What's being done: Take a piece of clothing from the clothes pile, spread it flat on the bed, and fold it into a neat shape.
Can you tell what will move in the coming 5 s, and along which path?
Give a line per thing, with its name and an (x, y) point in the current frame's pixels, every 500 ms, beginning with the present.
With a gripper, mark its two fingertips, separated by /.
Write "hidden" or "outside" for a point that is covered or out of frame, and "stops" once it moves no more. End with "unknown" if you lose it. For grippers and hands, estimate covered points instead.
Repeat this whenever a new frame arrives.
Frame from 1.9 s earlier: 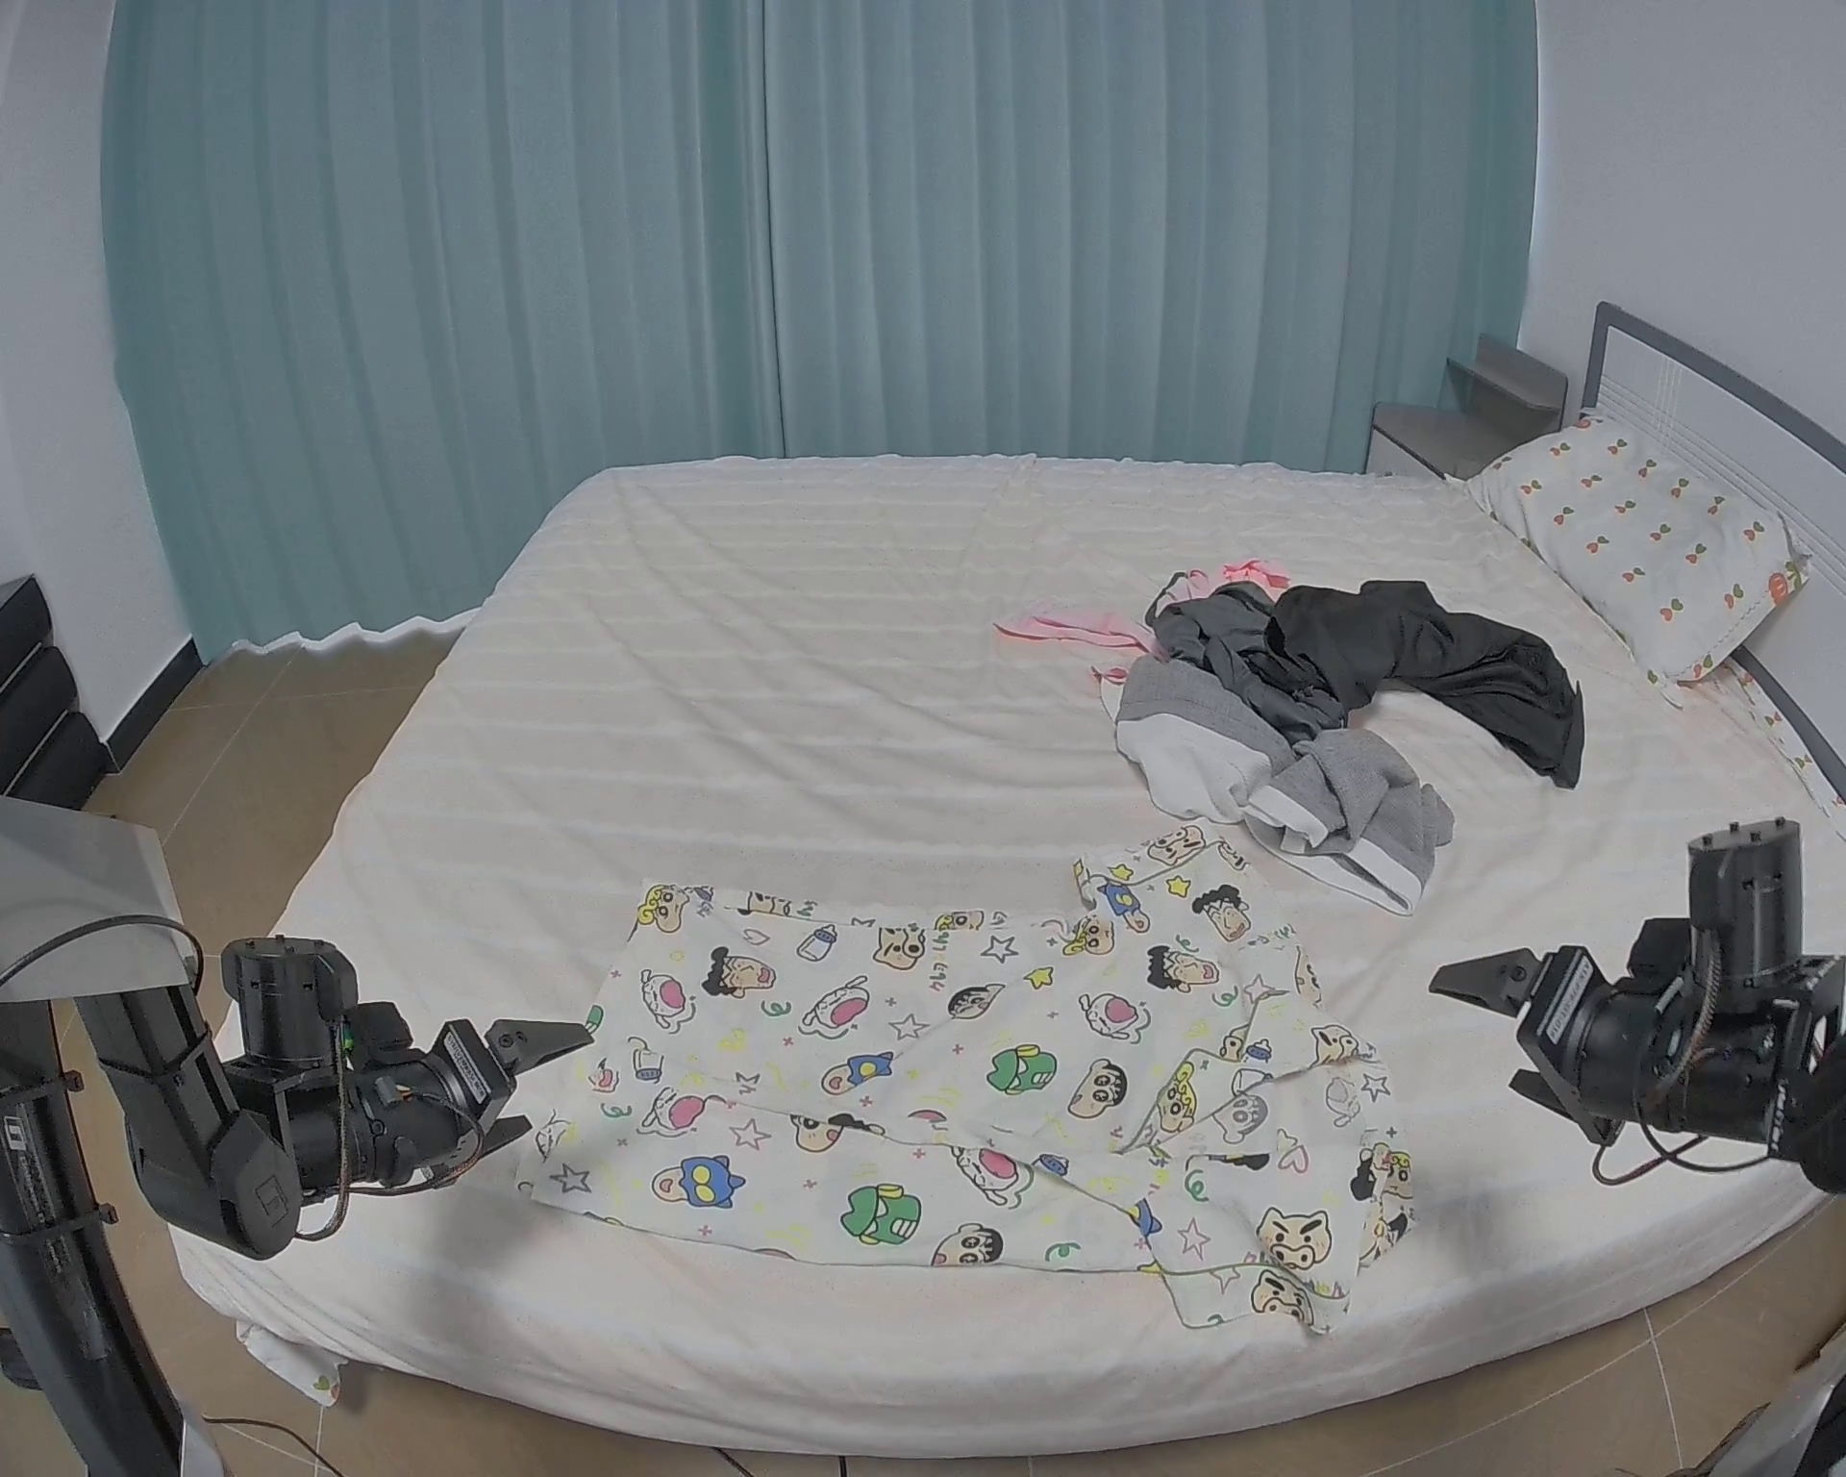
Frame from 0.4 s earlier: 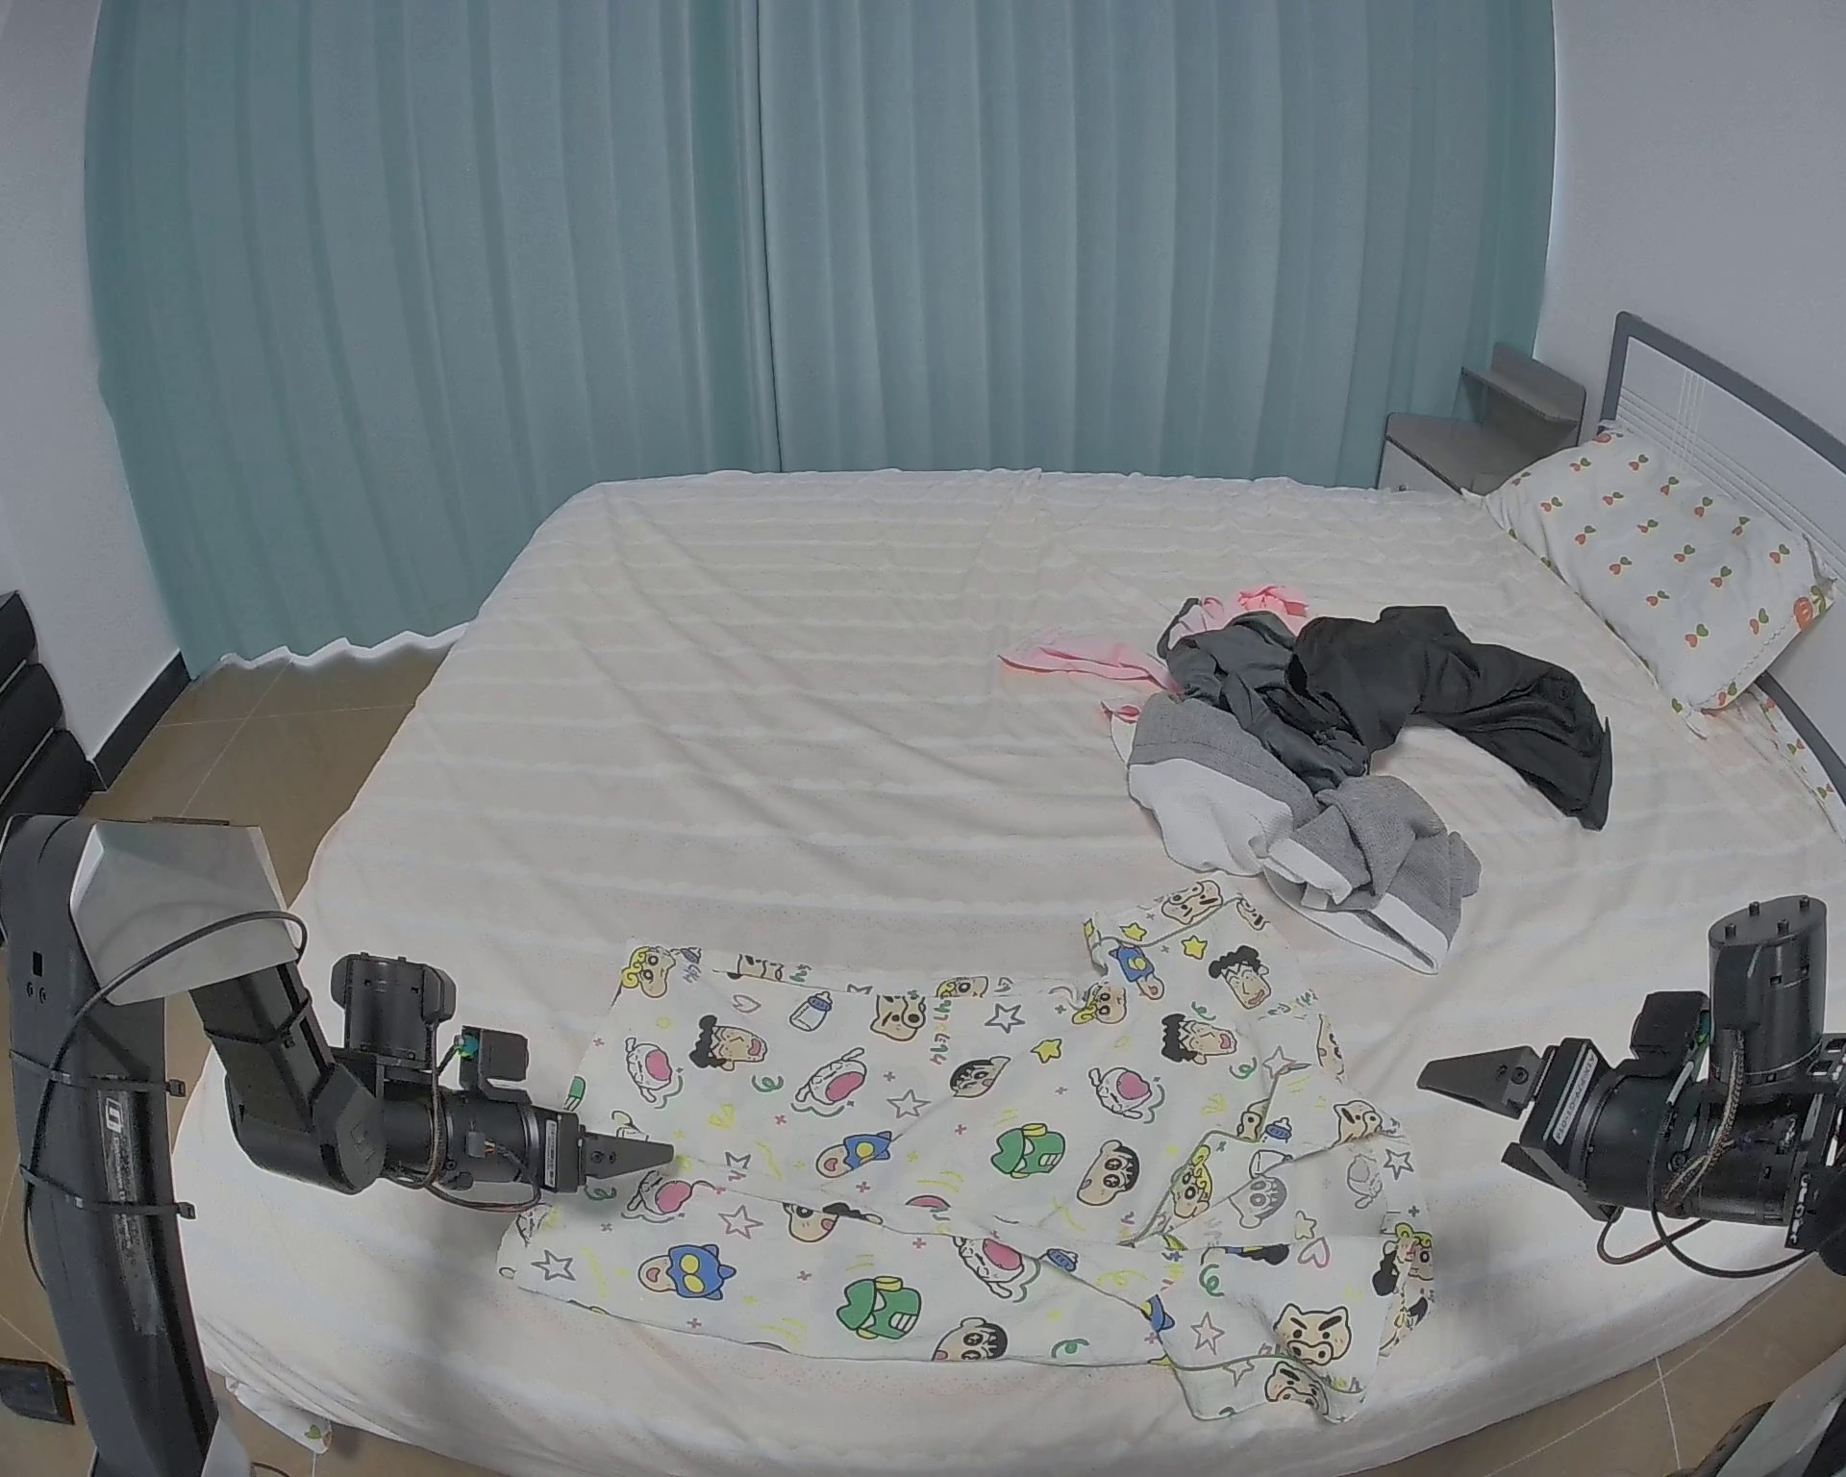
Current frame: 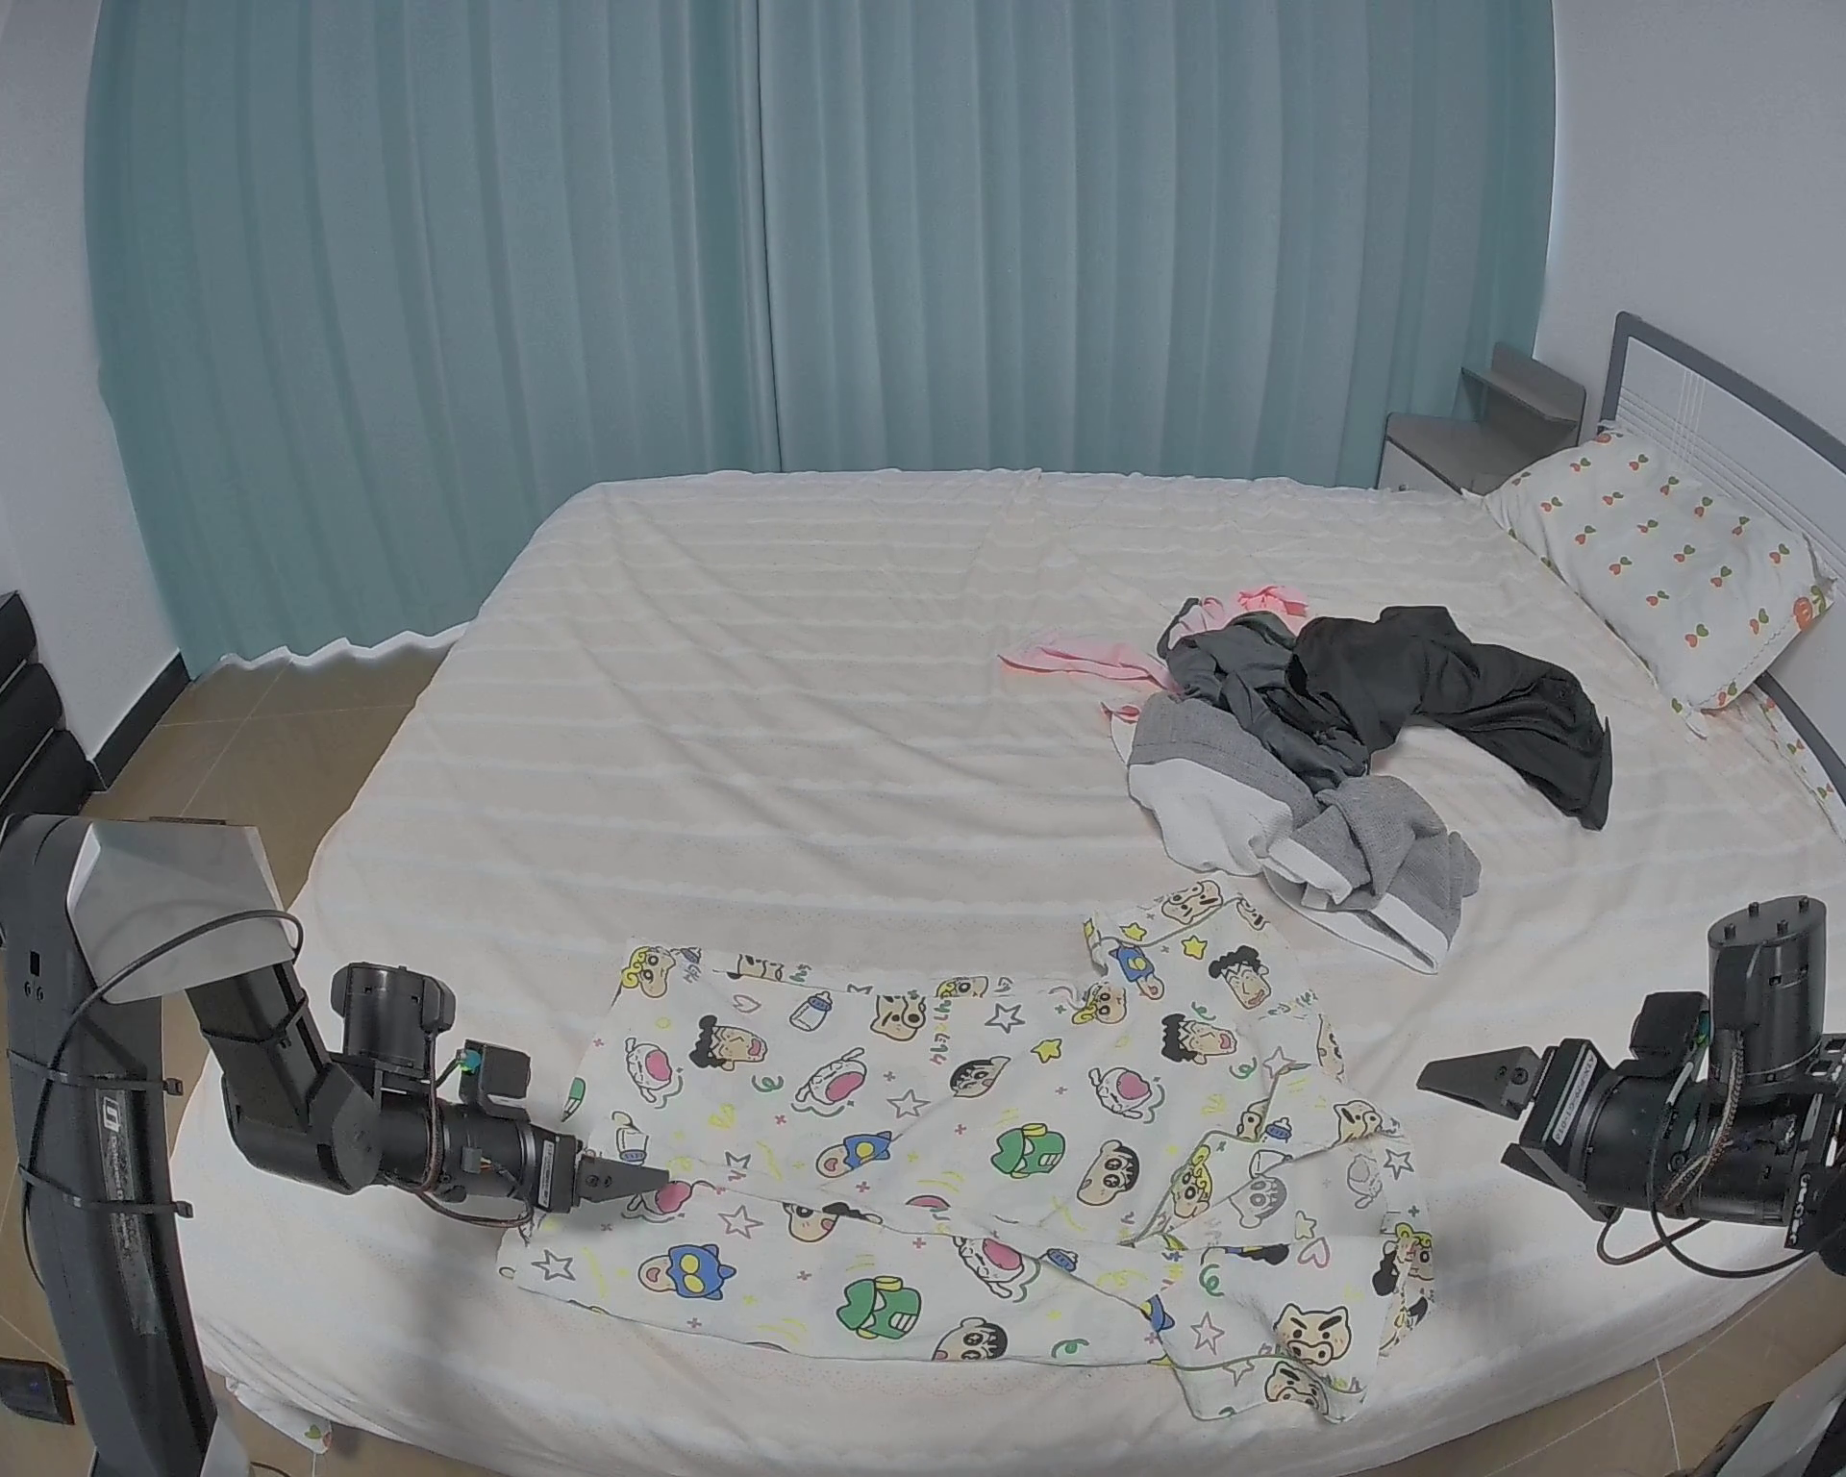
robot's left gripper: (577, 1152)/(660, 1181) (600, 1171)/(611, 1175) (587, 1201)/(591, 1202) (556, 1211)/(560, 1212) (550, 1215)/(554, 1216) (551, 1217)/(555, 1218) (552, 1219)/(556, 1220) (551, 1220)/(555, 1221) (545, 1219)/(549, 1220) (540, 1223)/(544, 1225) (492, 1195)/(586, 1222)
robot's right gripper: (1426, 1077)/(1507, 1152) (1423, 1080)/(1504, 1155) (1417, 1087)/(1500, 1160) (1392, 1147)/(1485, 1199) (1341, 1200)/(1445, 1204) (1309, 1248)/(1402, 1233) (1332, 1275)/(1336, 1274) (1343, 1212)/(1346, 1211) (1348, 1149)/(1351, 1149) (1340, 1144)/(1344, 1144) (1307, 1141)/(1393, 1146)

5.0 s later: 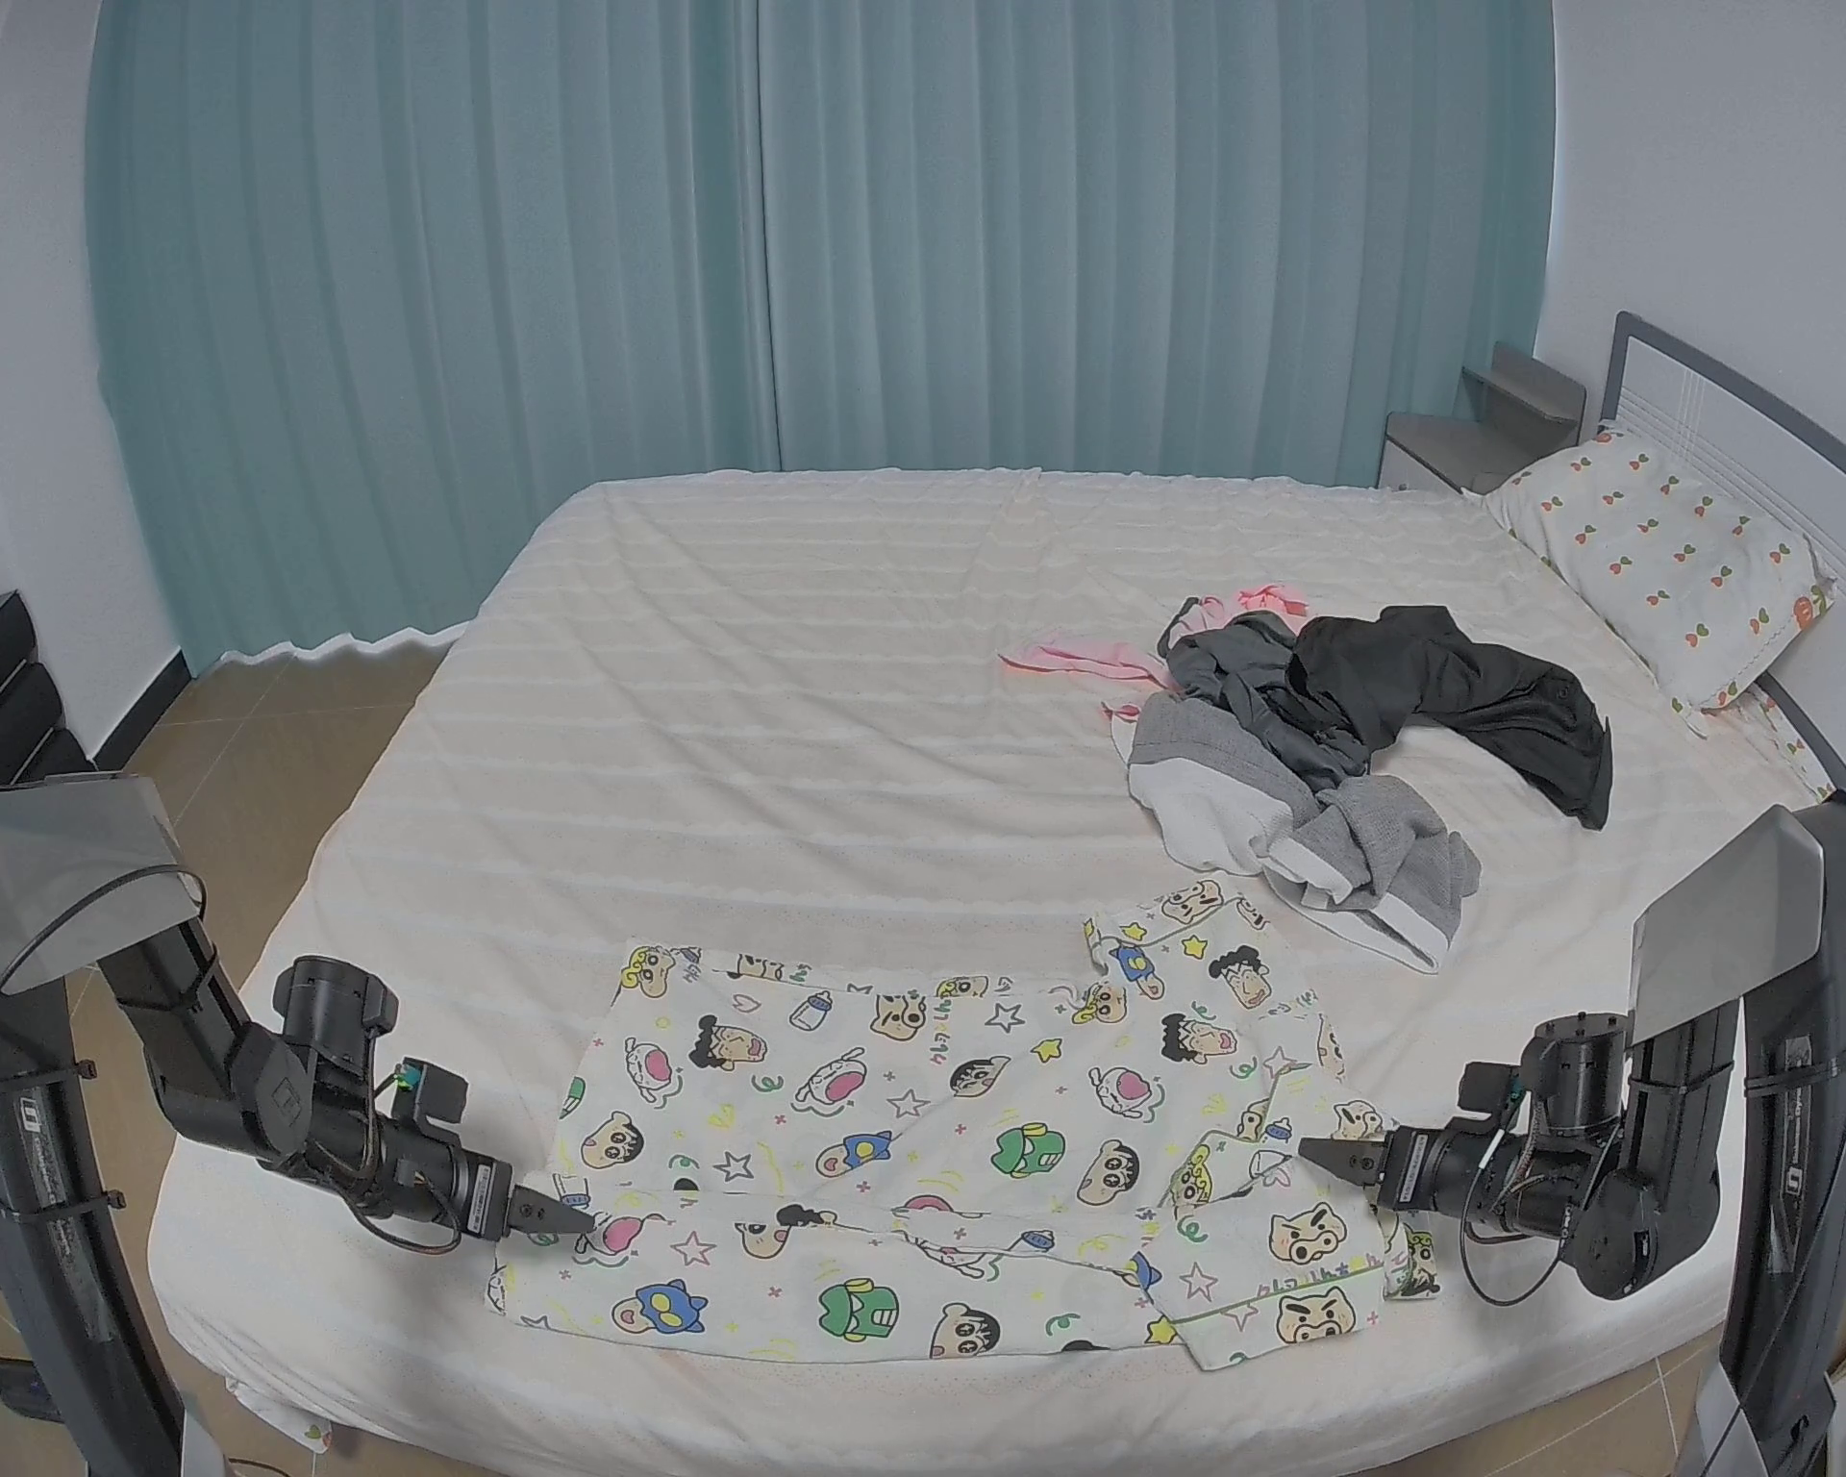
white cartoon-print shirt: (984, 1157) (984, 1157) (981, 1190) (981, 1197) stops
robot's left gripper: (490, 1189)/(585, 1212) (480, 1067)/(568, 1027) (535, 1002)/(628, 975) (588, 1009)/(685, 998) (610, 1045)/(685, 1040) (648, 1042)/(653, 1042) (634, 1014)/(639, 1014) (628, 1025)/(632, 1024) (622, 1019)/(626, 1019) (610, 999)/(614, 999) (588, 1014)/(592, 1014)
robot's right gripper: (1310, 1136)/(1396, 1143) (1351, 1070)/(1430, 1098) (1344, 1064)/(1424, 1090) (1334, 1075)/(1416, 1099) (1327, 1064)/(1411, 1087) (1303, 1020)/(1388, 1046) (1254, 956)/(1342, 992) (1223, 969)/(1303, 1003) (1250, 967)/(1254, 970) (1266, 949)/(1269, 951) (1266, 971)/(1269, 973)

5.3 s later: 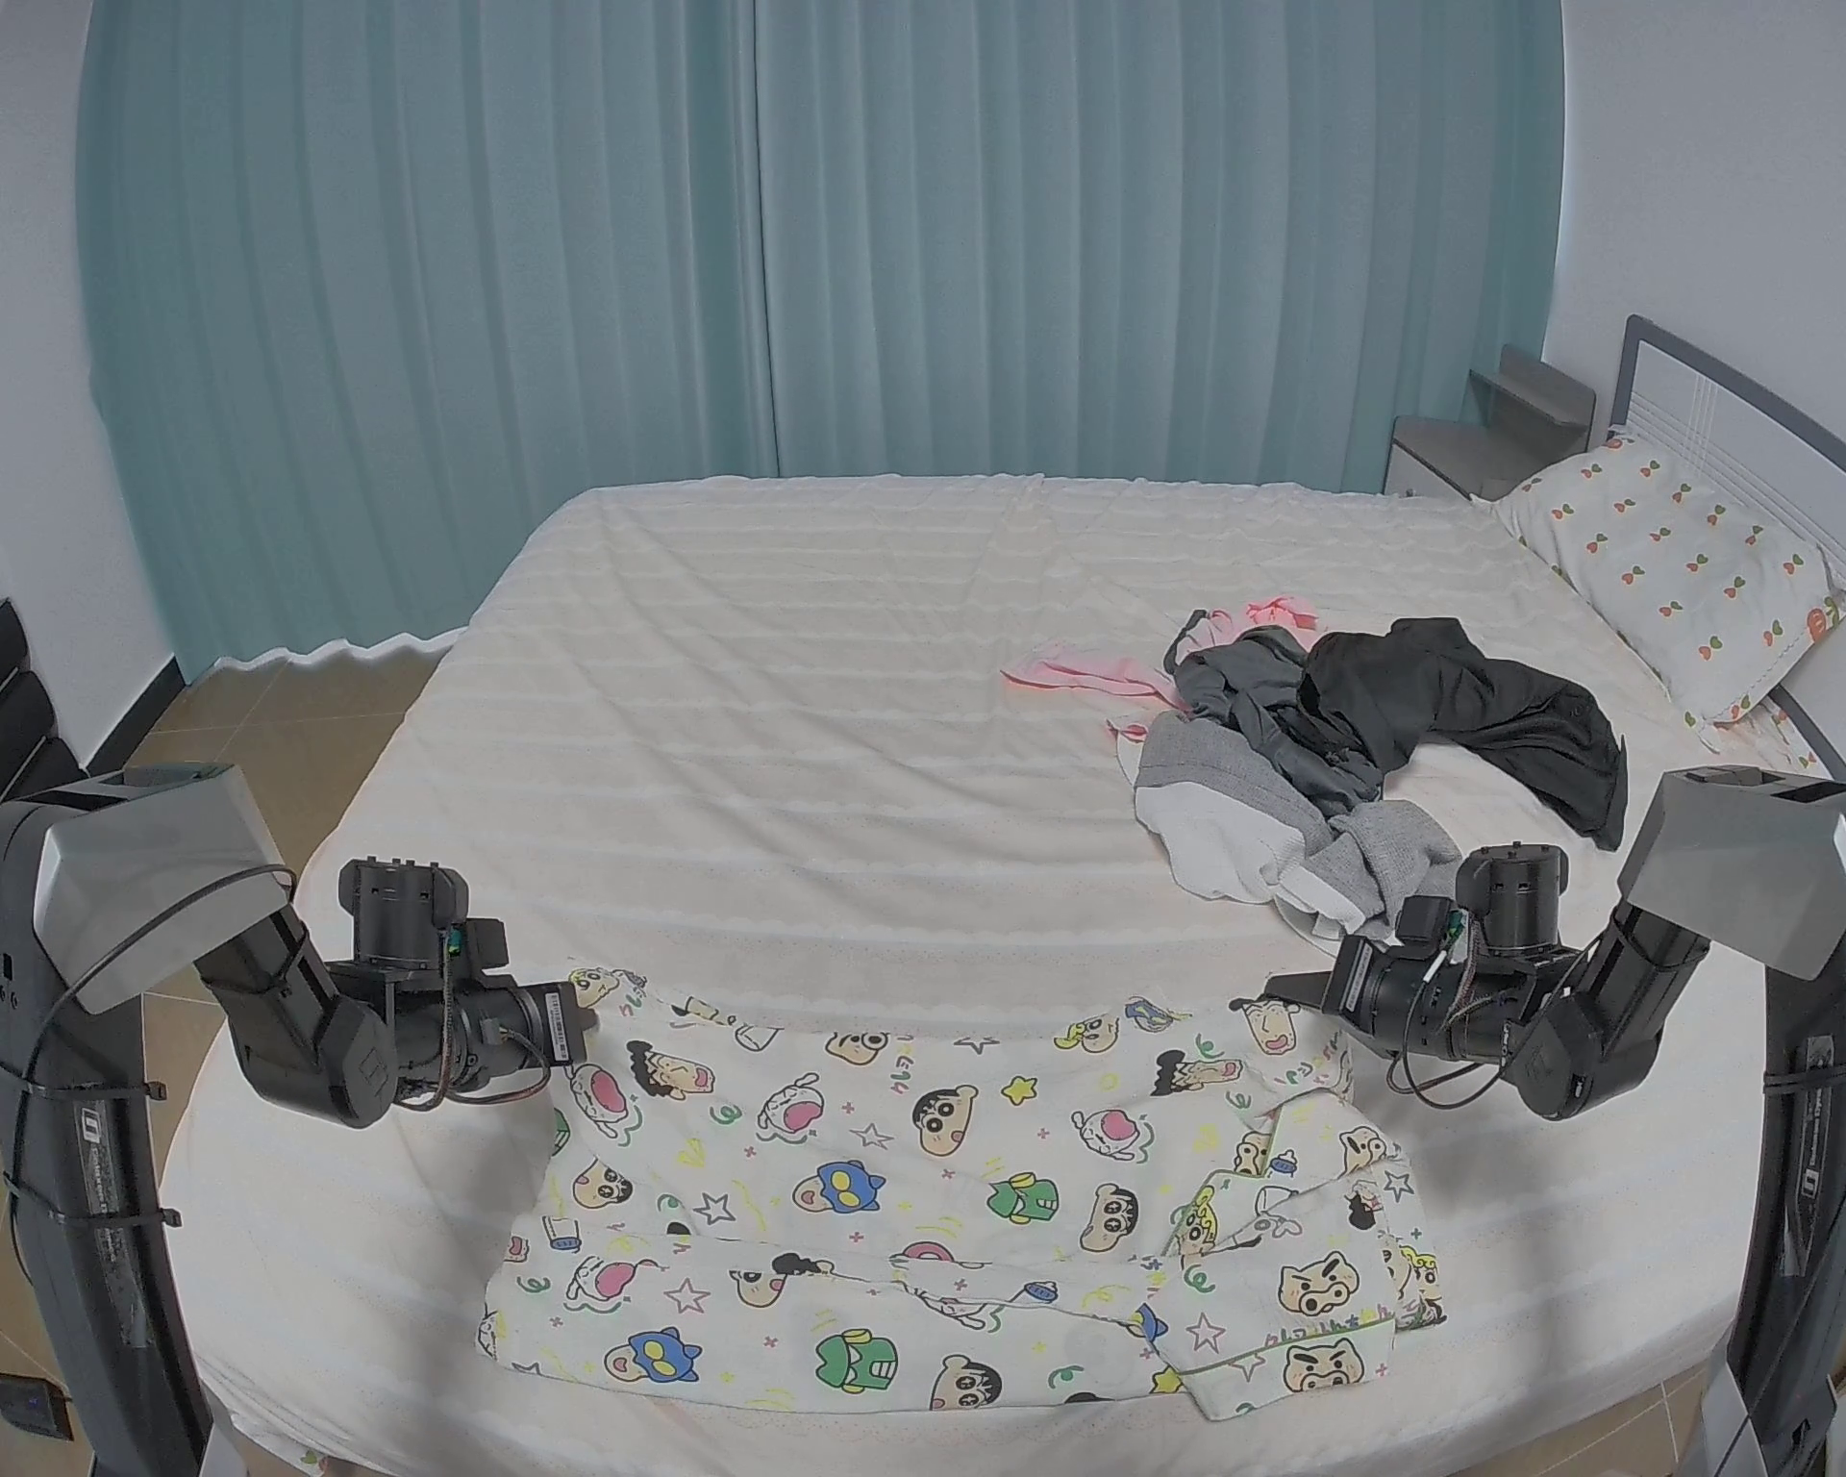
white cartoon-print shirt: (966, 1209) (966, 1226) (970, 1253) (974, 1266) (976, 1270) stops
robot's left gripper: (582, 1022)/(587, 1021) (576, 1065)/(581, 1064) (558, 1125)/(563, 1125) (556, 1209)/(561, 1209) (549, 1235)/(573, 1240) (498, 1250)/(594, 1260) (447, 1257)/(517, 1233) (439, 1246)/(504, 1216) stops
robot's right gripper: (1272, 988)/(1275, 990) (1292, 1042)/(1295, 1043) (1322, 1136)/(1325, 1136) (1334, 1180)/(1337, 1179) (1318, 1196)/(1355, 1191) (1288, 1177)/(1371, 1165) (1283, 1164)/(1366, 1147) (1237, 1195)/(1326, 1173) (1271, 1195)/(1277, 1194) (1316, 1213)/(1320, 1213) (1339, 1239)/(1343, 1238)

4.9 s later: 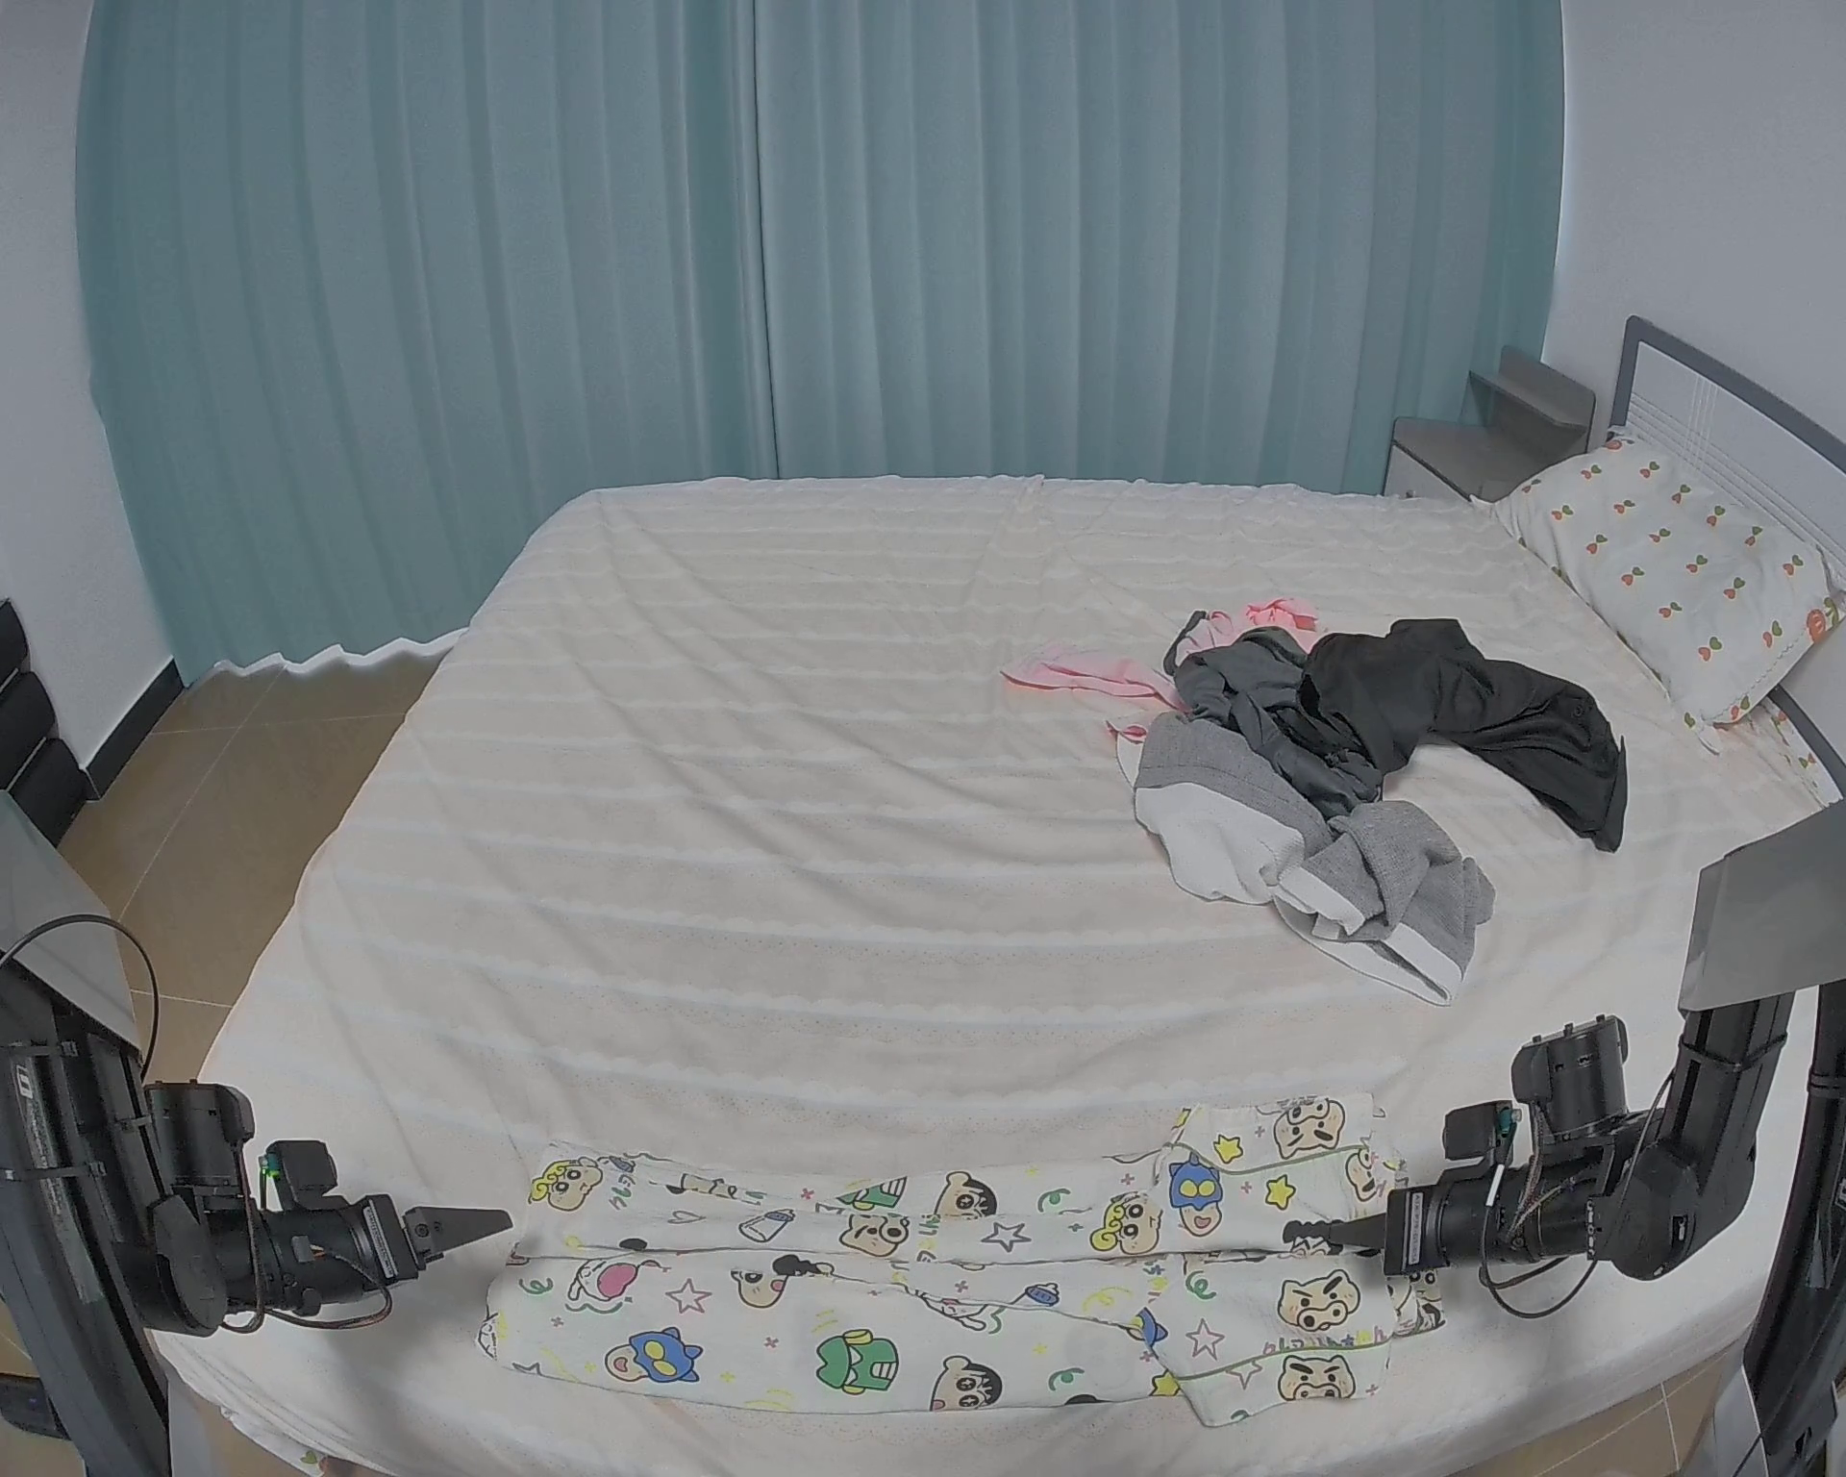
robot's left gripper: (440, 1253)/(506, 1223) (440, 1253)/(506, 1223) (440, 1254)/(506, 1224) (440, 1254)/(506, 1224) (440, 1255)/(506, 1225) (434, 1233)/(497, 1196) (490, 1101)/(560, 1050) (500, 1100)/(593, 1073) (523, 1153)/(618, 1140) (552, 1179)/(629, 1177) (584, 1163)/(588, 1162)
robot's right gripper: (1335, 1234)/(1339, 1234) (1380, 1234)/(1384, 1234) (1346, 1195)/(1434, 1175) (1218, 1113)/(1312, 1120) (1228, 1166)/(1328, 1178) (1292, 1127)/(1385, 1153) (1353, 1085)/(1436, 1135) stops

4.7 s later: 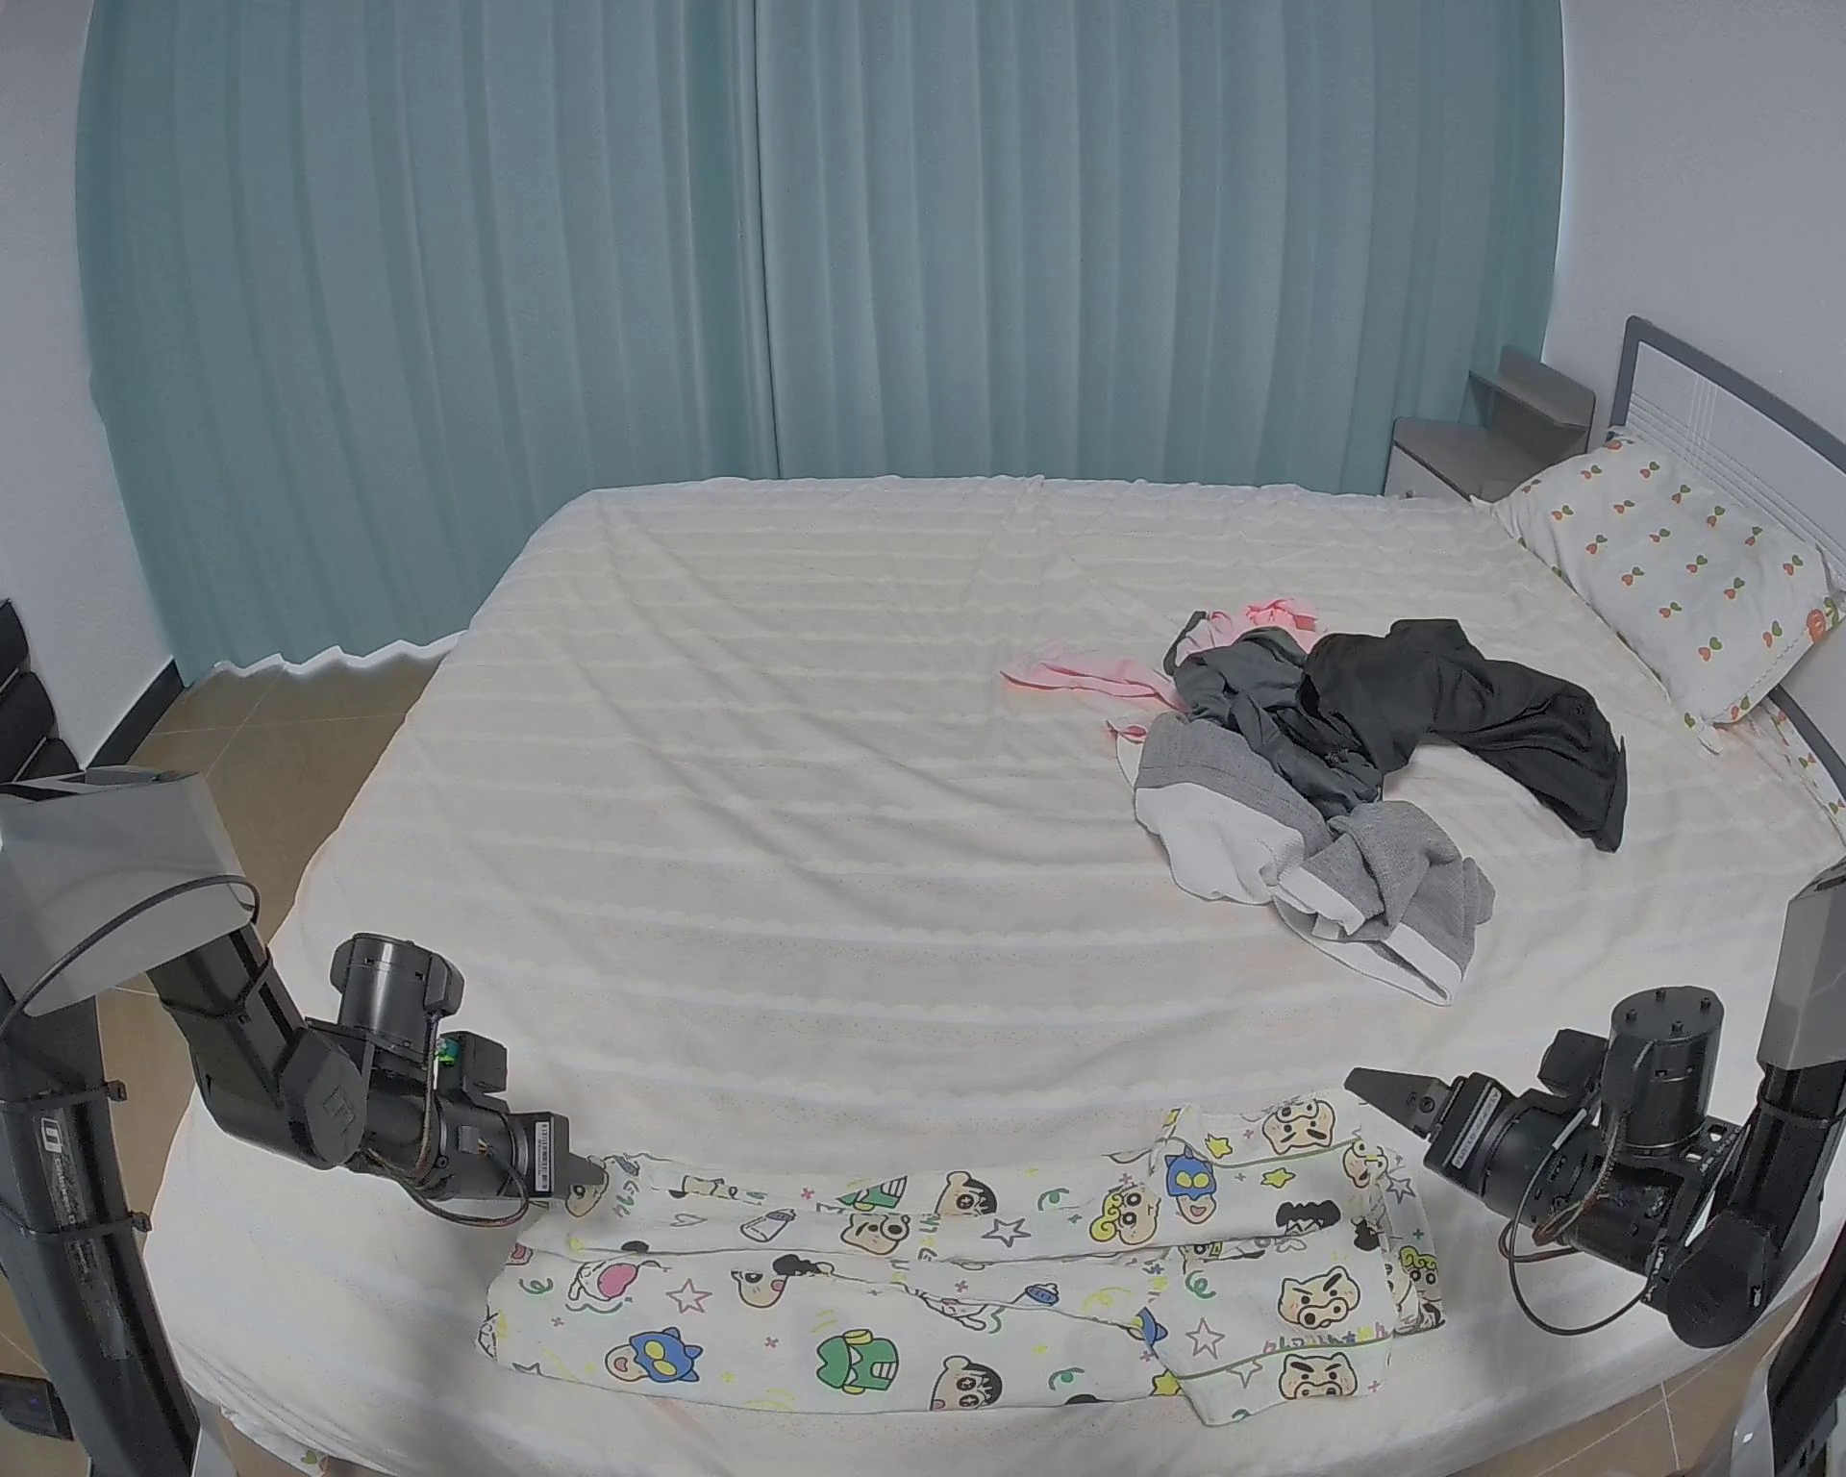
white cartoon-print shirt: (987, 1278) (975, 1272) (949, 1252) (940, 1243) (932, 1235) (934, 1238) (956, 1254) stops
robot's left gripper: (588, 1180)/(596, 1179) (578, 1127)/(581, 1127) (583, 1028)/(587, 1028) (586, 999)/(589, 999) (584, 965)/(587, 965) (568, 992)/(571, 992) (548, 1096)/(551, 1097) (532, 1187)/(535, 1188) (523, 1231)/(546, 1240) (477, 1247)/(556, 1258) (462, 1239)/(530, 1227)
robot's right gripper: (1355, 1078)/(1435, 1133) (1355, 1078)/(1435, 1133) (1352, 1085)/(1432, 1140) (1349, 1090)/(1431, 1144) (1349, 1091)/(1430, 1145) (1349, 1091)/(1430, 1145) (1348, 1091)/(1429, 1145) (1344, 1094)/(1426, 1148) (1337, 1111)/(1421, 1163) (1326, 1130)/(1412, 1179) (1278, 1167)/(1373, 1201)

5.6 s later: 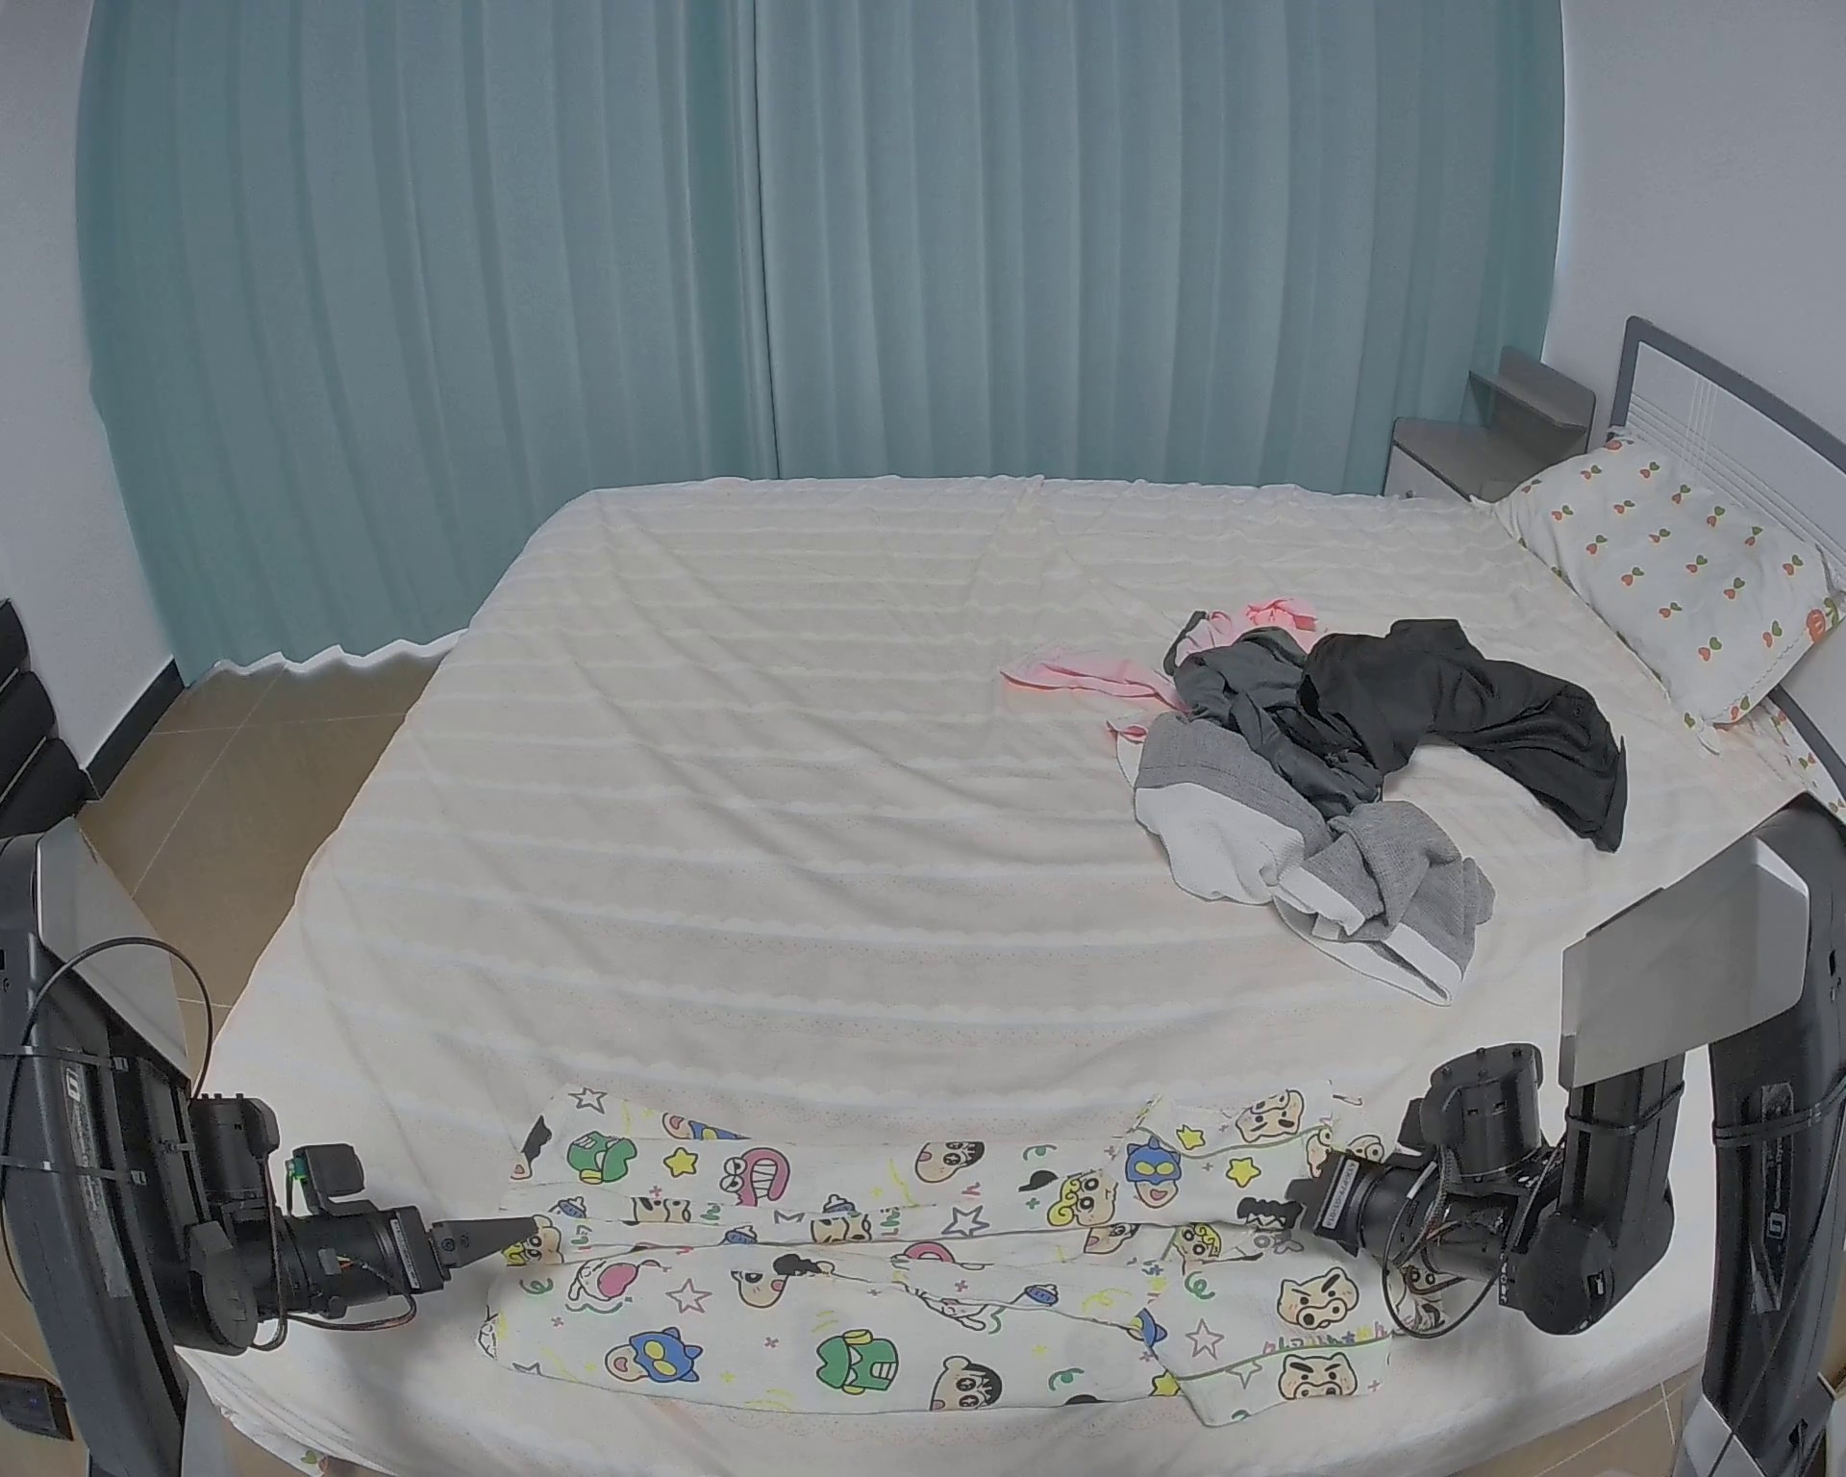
white cartoon-print shirt: (960, 1261) (967, 1264) (972, 1266) (972, 1266) (971, 1267) (966, 1269) (902, 1259) (838, 1248) (685, 1214) (636, 1199) (671, 1203)
robot's left gripper: (463, 1240)/(531, 1228) (464, 1243)/(532, 1231) (466, 1236)/(537, 1227) (519, 1202)/(618, 1197) (557, 1220)/(639, 1221) (577, 1237)/(585, 1237) (524, 1206)/(531, 1206) (429, 1135)/(435, 1134) (277, 1058)/(282, 1055) (209, 992)/(213, 989) (406, 1033)/(414, 1030)
robot's right gripper: (1297, 1188)/(1303, 1189) (1326, 1194)/(1330, 1196) (1321, 1198)/(1363, 1212) (1303, 1198)/(1399, 1228) (1309, 1186)/(1405, 1217) stops

